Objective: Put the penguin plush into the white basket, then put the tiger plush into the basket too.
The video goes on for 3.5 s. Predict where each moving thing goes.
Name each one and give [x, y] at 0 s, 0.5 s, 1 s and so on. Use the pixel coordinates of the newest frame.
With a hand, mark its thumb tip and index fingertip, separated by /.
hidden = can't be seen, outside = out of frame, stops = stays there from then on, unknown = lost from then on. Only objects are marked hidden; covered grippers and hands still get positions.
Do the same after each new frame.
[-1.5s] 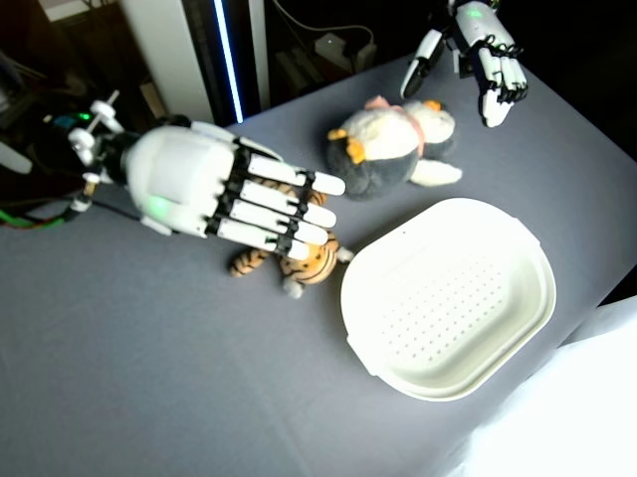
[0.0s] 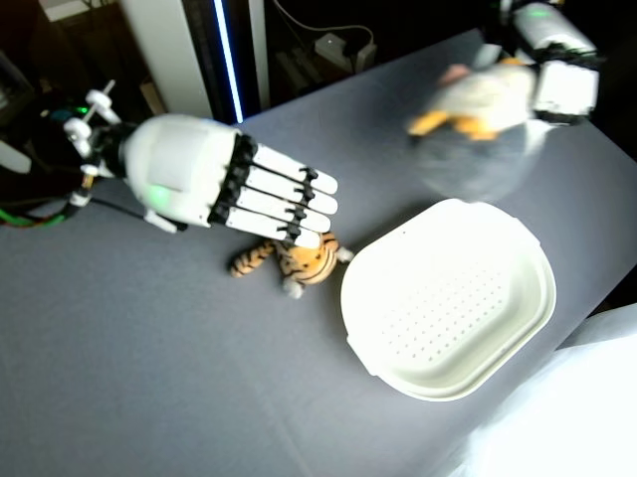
gray and white penguin plush: [480, 129] [510, 209] [518, 238] stops
orange striped tiger plush: [289, 231] [289, 231] [289, 231] [289, 229] [302, 228] [363, 248] [412, 302] [418, 291]
left robot hand: [278, 176]/[334, 186] [275, 175]/[333, 179] [269, 164]/[326, 158] [265, 162]/[308, 157] [281, 186]/[312, 193] [335, 200]/[376, 190] [385, 220]/[448, 224] [307, 125]/[381, 87]
right robot hand: [475, 80]/[532, 142] [499, 152]/[584, 195] [480, 158]/[591, 181] [446, 116]/[562, 103] [443, 101]/[570, 70] [446, 85]/[578, 39] [445, 82]/[576, 35] [447, 71]/[571, 18]

